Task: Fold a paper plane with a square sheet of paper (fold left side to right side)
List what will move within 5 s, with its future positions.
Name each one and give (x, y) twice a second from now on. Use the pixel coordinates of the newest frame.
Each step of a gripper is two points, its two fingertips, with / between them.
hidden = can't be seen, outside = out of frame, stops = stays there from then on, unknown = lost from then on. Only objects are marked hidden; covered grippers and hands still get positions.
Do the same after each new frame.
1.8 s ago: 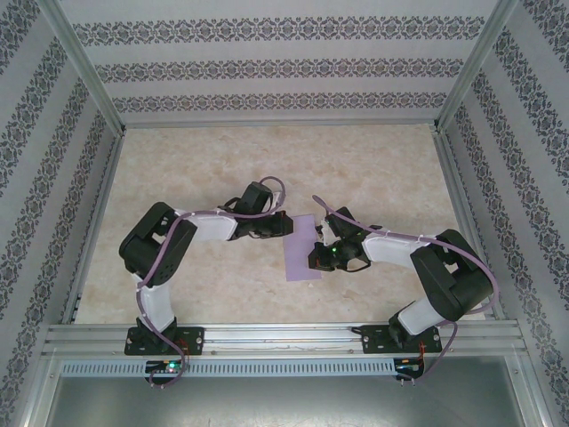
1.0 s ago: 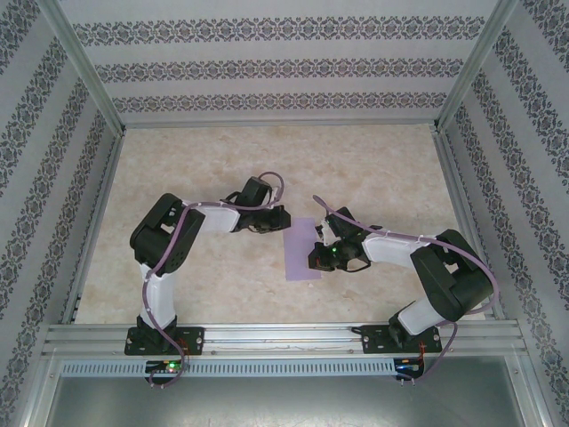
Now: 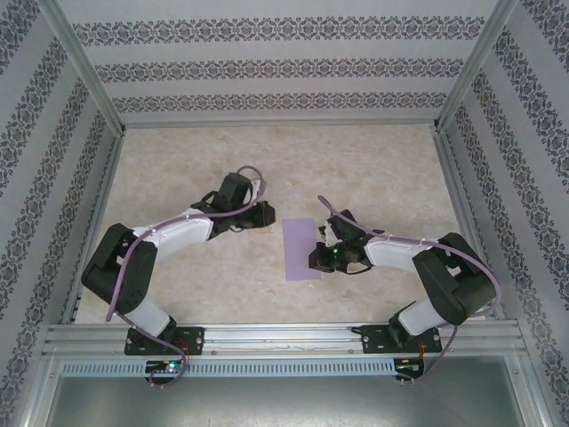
robot's left gripper: (273, 217)/(274, 216) (288, 241)/(290, 241) (292, 245)/(294, 245) stops
robot's right gripper: (310, 266)/(310, 266) (311, 266)/(311, 266) (310, 265)/(312, 265) (325, 245)/(336, 250) (327, 262)/(337, 268) (316, 270)/(327, 275) (312, 271)/(322, 276) (311, 271)/(320, 276) (306, 265)/(315, 270) (307, 259)/(316, 265) (309, 247)/(315, 251)

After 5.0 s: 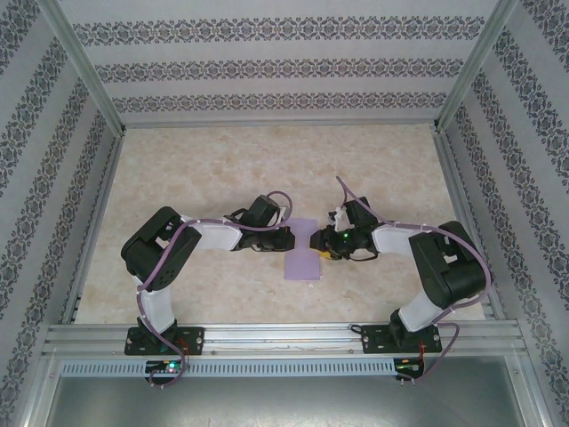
robot's left gripper: (292, 245)/(294, 245) (290, 246)/(293, 246) (286, 236)/(294, 238) (303, 270)/(316, 286) (305, 264)/(317, 282) (308, 272)/(309, 273) (304, 266)/(304, 266) (306, 263)/(306, 263) (306, 264)/(306, 264) (305, 262)/(305, 262) (300, 258)/(300, 258)
robot's right gripper: (309, 247)/(315, 251) (312, 246)/(314, 247) (312, 244)/(312, 244) (312, 246)/(312, 246) (312, 246)/(312, 246) (313, 246)/(313, 246) (326, 231)/(330, 233) (324, 265)/(324, 265) (315, 274)/(315, 274) stops

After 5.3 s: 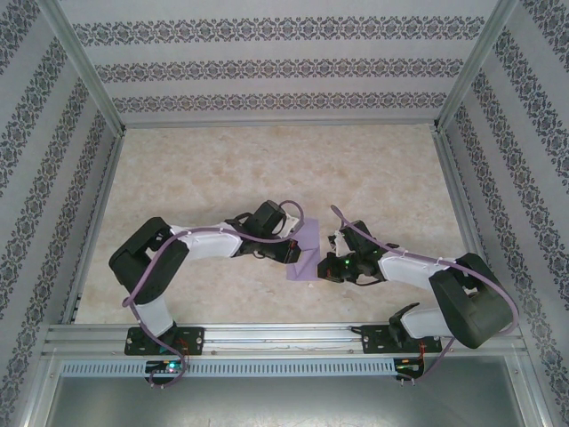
robot's right gripper: (317, 275)/(317, 275) (318, 275)/(318, 275) (318, 275)/(318, 275) (318, 275)/(318, 275) (318, 275)/(318, 275) (318, 275)/(318, 275) (318, 275)/(318, 275) (319, 261)/(322, 262) (317, 255)/(317, 255) (307, 257)/(307, 257) (302, 256)/(302, 256)

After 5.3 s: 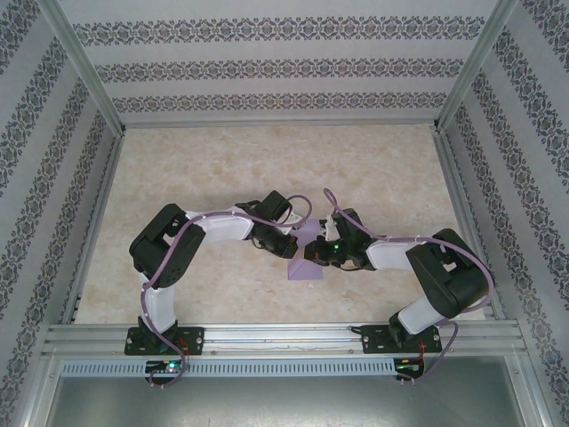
robot's left gripper: (292, 254)/(293, 254) (292, 254)/(293, 254) (288, 247)/(293, 249) (285, 249)/(288, 250) (299, 263)/(300, 263) (299, 266)/(300, 266) (296, 268)/(297, 268) stops

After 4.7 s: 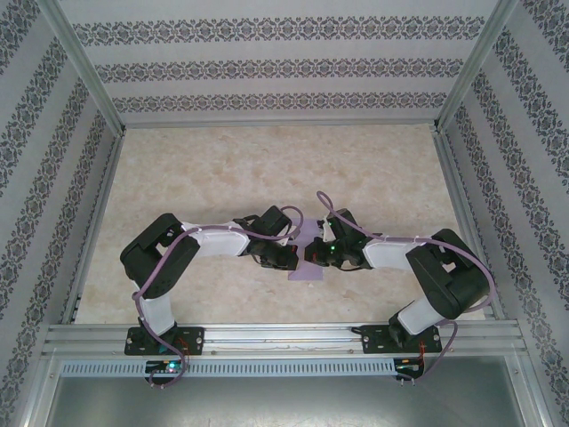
robot's left gripper: (295, 268)/(295, 268) (294, 268)/(294, 268) (294, 268)/(294, 268) (294, 268)/(294, 268) (295, 268)/(295, 268) (295, 268)/(295, 268) (294, 266)/(295, 266) (308, 261)/(308, 261) (311, 266)/(311, 266) (307, 265)/(307, 265) (305, 267)/(305, 267)
robot's right gripper: (304, 257)/(304, 257) (305, 257)/(305, 257) (318, 246)/(318, 246) (323, 236)/(323, 236) (312, 249)/(312, 249) (313, 254)/(313, 254) stops

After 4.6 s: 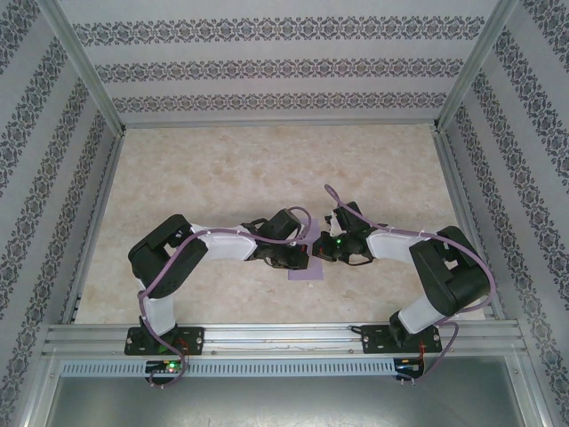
robot's left gripper: (306, 266)/(306, 266) (305, 267)/(305, 267) (299, 271)/(299, 271) (293, 275)/(293, 275) (288, 279)/(288, 279) (276, 262)/(284, 263) (292, 257)/(300, 258) (297, 254)/(297, 254) (293, 251)/(293, 251) stops
robot's right gripper: (313, 254)/(313, 254) (314, 254)/(314, 254) (314, 254)/(314, 254) (314, 254)/(314, 254) (314, 254)/(314, 254) (312, 239)/(323, 243) (327, 244)/(342, 249) (322, 247)/(334, 253) (312, 242)/(323, 248) (301, 237)/(313, 244) (298, 234)/(309, 241)

